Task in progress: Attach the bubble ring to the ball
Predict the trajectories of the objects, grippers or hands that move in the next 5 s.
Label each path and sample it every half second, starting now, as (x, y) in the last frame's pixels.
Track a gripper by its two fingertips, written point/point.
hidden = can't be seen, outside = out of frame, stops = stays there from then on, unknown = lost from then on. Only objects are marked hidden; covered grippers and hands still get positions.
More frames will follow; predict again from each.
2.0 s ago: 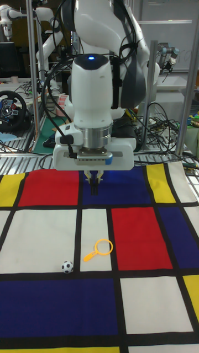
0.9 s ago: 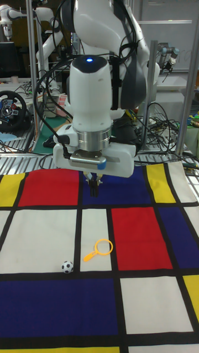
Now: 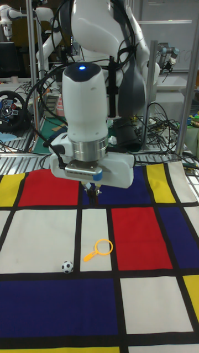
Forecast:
robot gripper: (92, 206)/(96, 207) (92, 208)/(96, 209) (92, 210)/(96, 211) (92, 213)/(95, 213) (92, 216)/(95, 217) (91, 220)/(95, 221) (96, 231)/(100, 232) (99, 239)/(103, 240) (101, 246)/(104, 247) (99, 247)/(102, 248) (96, 248)/(100, 249)

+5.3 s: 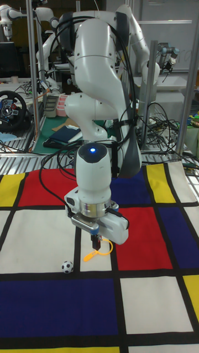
robot gripper: (95, 248)/(98, 250) (94, 249)/(97, 251) (94, 250)/(97, 252) (93, 250)/(96, 252) (93, 250)/(96, 252) (91, 251)/(94, 253) (89, 252)/(92, 254) (87, 251)/(94, 256) (84, 249)/(97, 259) (82, 247)/(99, 260) (81, 246)/(101, 262)

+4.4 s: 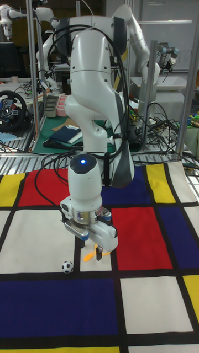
orange bubble ring: (98, 250) (98, 250) (98, 250) (98, 250) (98, 250) (98, 250) (97, 250) (97, 249) (96, 246) (95, 243) (94, 241)
robot gripper: (82, 248)/(99, 260) (81, 246)/(100, 261) (81, 247)/(101, 262) (82, 248)/(100, 262) (82, 249)/(99, 262) (84, 251)/(98, 261) (86, 253)/(95, 259) (88, 254)/(93, 258) (88, 251)/(93, 255) (87, 248)/(92, 252) (86, 246)/(91, 249)

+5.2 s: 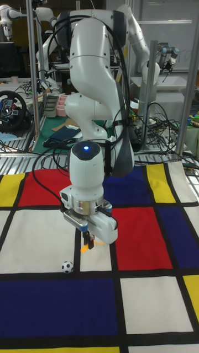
orange bubble ring: (94, 240) (89, 244) (85, 248) (80, 251) (77, 254) (72, 256) (70, 259) (68, 262) (68, 264) (68, 266) (68, 268)
robot gripper: (86, 245)/(91, 249) (81, 249)/(86, 253) (76, 253)/(81, 256) (71, 256)/(76, 260) (68, 259)/(73, 262) (63, 262)/(69, 266) (61, 265)/(67, 269) (59, 268)/(65, 272) (58, 269)/(65, 274) (56, 270)/(66, 275) (55, 270)/(68, 276)

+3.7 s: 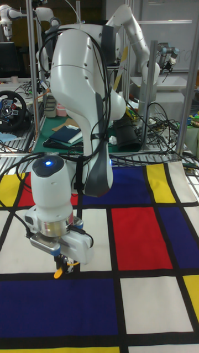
orange bubble ring: (68, 263) (68, 265) (68, 267) (68, 269) (68, 271) (68, 273) (68, 275) (68, 276) stops
robot gripper: (59, 269)/(65, 273) (57, 269)/(66, 274) (55, 270)/(67, 276) (54, 270)/(68, 277) (52, 271)/(69, 279) (51, 271)/(70, 280) (49, 272)/(71, 281) (47, 272)/(72, 283) (47, 271)/(75, 283) (54, 265)/(82, 276) (60, 260)/(88, 270)

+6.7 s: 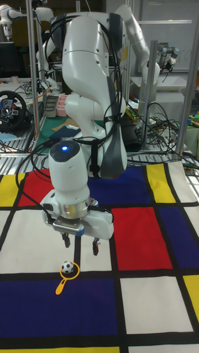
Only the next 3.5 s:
robot gripper: (68, 247)/(95, 255) (66, 242)/(95, 249) (67, 239)/(95, 245) (69, 235)/(97, 240) (70, 229)/(98, 234) (71, 223)/(99, 228) (72, 217)/(99, 222) (71, 215)/(98, 220)

